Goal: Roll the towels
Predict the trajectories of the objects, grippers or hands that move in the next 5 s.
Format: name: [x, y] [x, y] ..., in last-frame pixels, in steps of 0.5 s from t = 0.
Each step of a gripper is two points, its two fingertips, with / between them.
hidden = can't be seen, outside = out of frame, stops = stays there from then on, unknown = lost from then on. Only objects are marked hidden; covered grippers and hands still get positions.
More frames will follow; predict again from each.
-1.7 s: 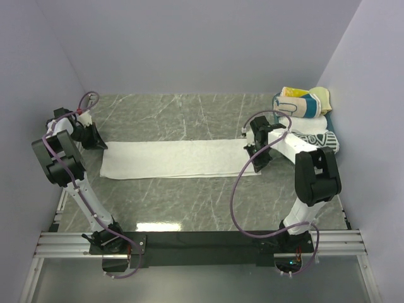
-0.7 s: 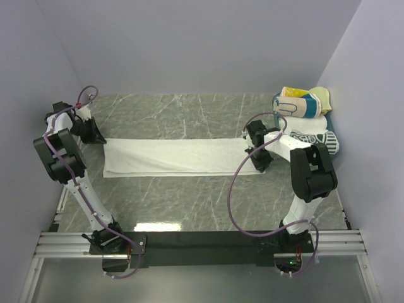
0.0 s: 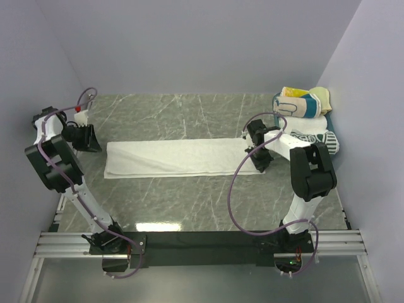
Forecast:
robot's left gripper: [97, 150]/[102, 150] [108, 166]/[111, 170] [105, 164]/[108, 169] [108, 171]/[110, 175] [108, 173]/[108, 173] [104, 175]/[104, 175] [104, 174]/[106, 178] [109, 147]/[115, 150] [118, 157]/[123, 158] [121, 153]/[125, 154] [120, 151]/[124, 151]
robot's right gripper: [261, 171]/[261, 171] [256, 169]/[256, 169] [254, 166]/[254, 166] [254, 167]/[254, 167] [254, 167]/[255, 167] [255, 167]/[255, 167] [252, 165]/[252, 164] [251, 150]/[252, 149] [252, 157]/[255, 156] [261, 151]/[269, 150] [257, 155]/[263, 155]

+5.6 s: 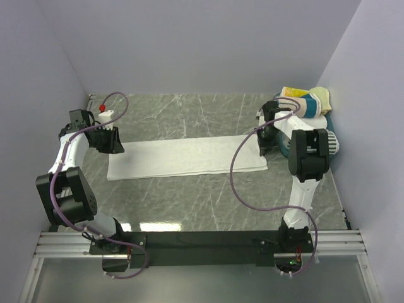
white towel: [186, 157] [189, 157] [179, 157] [176, 157] [173, 157] stops
robot's left gripper: [119, 149]/[124, 150] [116, 147]/[129, 149] [109, 131]/[126, 133] [99, 132]/[118, 132] [98, 132]/[116, 132] [98, 133]/[117, 133] [98, 134]/[117, 134] [100, 133]/[118, 133] [104, 135]/[118, 136] [118, 153]/[128, 153] [139, 165]/[143, 165]
robot's right gripper: [262, 155]/[262, 155] [258, 150]/[258, 150] [232, 147]/[232, 147] [215, 150]/[215, 150] [204, 151]/[204, 151] [201, 152]/[201, 152] [199, 153]/[199, 153] [194, 152]/[197, 151] [210, 136]/[210, 136] [205, 143]/[205, 143] [219, 145]/[219, 145]

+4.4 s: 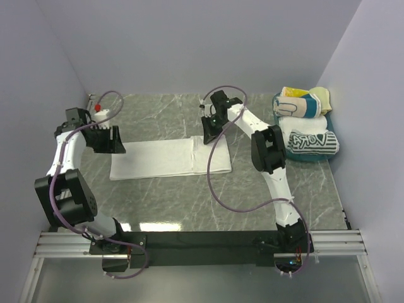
white towel: [172, 157] [172, 156] [174, 152] [179, 148] [179, 148] [179, 149] [186, 153] [198, 149] [201, 148] [193, 152] [192, 153]
robot's left gripper: [114, 151]/[125, 151] [137, 165]/[142, 165] [141, 140]/[144, 140] [168, 121]/[181, 121] [137, 107]/[151, 103] [142, 133]/[153, 128] [167, 132]/[175, 130] [165, 123]/[177, 121] [140, 114]/[152, 117] [144, 129]/[155, 131] [154, 154]/[158, 155]
robot's right gripper: [205, 143]/[205, 143] [219, 139]/[219, 139] [217, 167]/[217, 167] [201, 178]/[201, 178] [213, 167]/[215, 167] [210, 178]/[211, 177] [209, 190]/[210, 190] [222, 183]/[227, 183] [227, 172]/[230, 172] [211, 186]/[212, 186] [215, 177]/[219, 177]

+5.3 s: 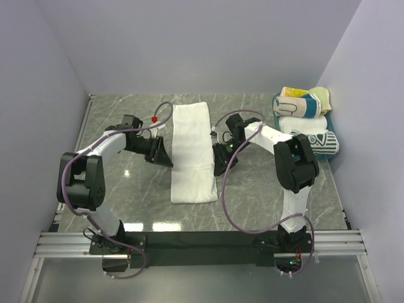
white towel: [193, 153] [193, 153] [193, 153] [193, 153] [193, 153] [191, 157] [191, 162] [190, 157] [190, 154] stops
robot's left gripper: [170, 165]/[173, 165] [172, 170]/[175, 170] [160, 163]/[168, 171] [173, 185]/[174, 201] [183, 195]/[182, 207] [185, 202]/[185, 202] [185, 205]/[185, 205] [184, 187]/[184, 187] [182, 178]/[182, 179] [180, 171]/[183, 177] [172, 153]/[177, 160]
robot's right gripper: [214, 175]/[216, 175] [207, 180]/[209, 180] [206, 177]/[208, 177] [206, 188]/[207, 187] [205, 190]/[206, 190] [203, 182]/[205, 181] [199, 176]/[201, 176] [197, 180]/[199, 179] [197, 179]/[199, 179] [209, 169]/[213, 169] [216, 156]/[221, 155]

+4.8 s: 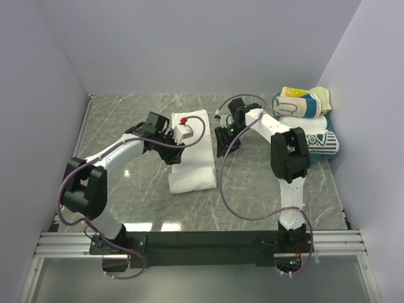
robot's left gripper: [176, 155]/[180, 162] [167, 156]/[172, 161] [168, 168]/[174, 172] [172, 174]/[172, 174] [175, 170]/[175, 170] [175, 174]/[175, 174] [162, 152]/[170, 162] [156, 152]/[165, 171] [177, 183]/[177, 201] [182, 178]/[182, 194] [186, 185]/[186, 186]
robot's right gripper: [217, 157]/[222, 156] [211, 162]/[217, 162] [209, 172]/[214, 171] [212, 172]/[212, 172] [217, 171]/[217, 171] [217, 174]/[217, 174] [222, 158]/[228, 156] [219, 146]/[229, 140] [199, 171]/[201, 170] [197, 177]/[199, 177] [199, 173]/[208, 171]

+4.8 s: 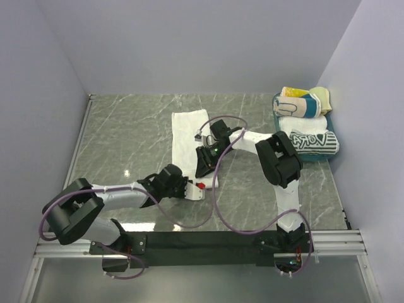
white towel: [193, 151] [193, 151] [192, 152] [190, 154] [186, 155] [181, 154] stops
robot's left gripper: [185, 184]/[185, 185] [185, 185]/[185, 187] [186, 185]/[186, 185] [183, 189]/[183, 189] [173, 187]/[174, 188] [159, 181]/[162, 180] [135, 157]/[142, 164] [159, 177]/[161, 194] [167, 180]/[166, 190] [169, 186]/[169, 187] [171, 183]/[171, 184]
robot's right gripper: [196, 177]/[200, 176] [225, 158]/[235, 150] [218, 188]/[221, 172] [203, 189]/[203, 180] [193, 183]/[193, 183] [184, 184]/[184, 184] [189, 186]/[189, 186] [186, 186]/[186, 186] [187, 188]/[187, 188] [192, 177]/[196, 177] [222, 168]/[225, 164]

